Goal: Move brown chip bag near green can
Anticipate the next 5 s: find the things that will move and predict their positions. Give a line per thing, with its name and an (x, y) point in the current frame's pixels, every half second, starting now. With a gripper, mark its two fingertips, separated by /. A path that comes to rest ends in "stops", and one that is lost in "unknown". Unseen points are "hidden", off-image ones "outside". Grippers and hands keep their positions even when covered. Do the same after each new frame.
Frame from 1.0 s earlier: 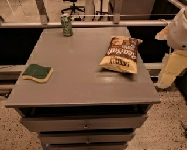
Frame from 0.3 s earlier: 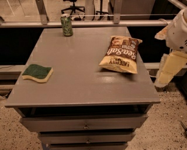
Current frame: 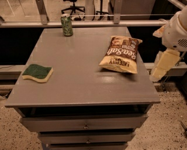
brown chip bag: (121, 54) (121, 54) (121, 54) (121, 54) (121, 53) (122, 50) (125, 43) (122, 40) (113, 34) (103, 32) (92, 30)
robot gripper: (153, 80)/(154, 35) (143, 72)/(150, 33) (131, 68)/(144, 35) (125, 68)/(138, 40) (122, 66)/(133, 46) (123, 59)/(130, 49) (127, 47)/(129, 43) (123, 41)/(126, 39) (115, 33)/(117, 31) (104, 30)/(106, 28) (93, 27)/(95, 25)

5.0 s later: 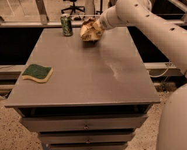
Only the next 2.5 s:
brown chip bag: (92, 30) (87, 30) (83, 31) (83, 33) stops
robot gripper: (93, 27)/(95, 25) (88, 27)/(90, 25) (84, 28)/(86, 26) (76, 39)/(87, 24) (81, 42)/(91, 23) (89, 42)/(95, 23)

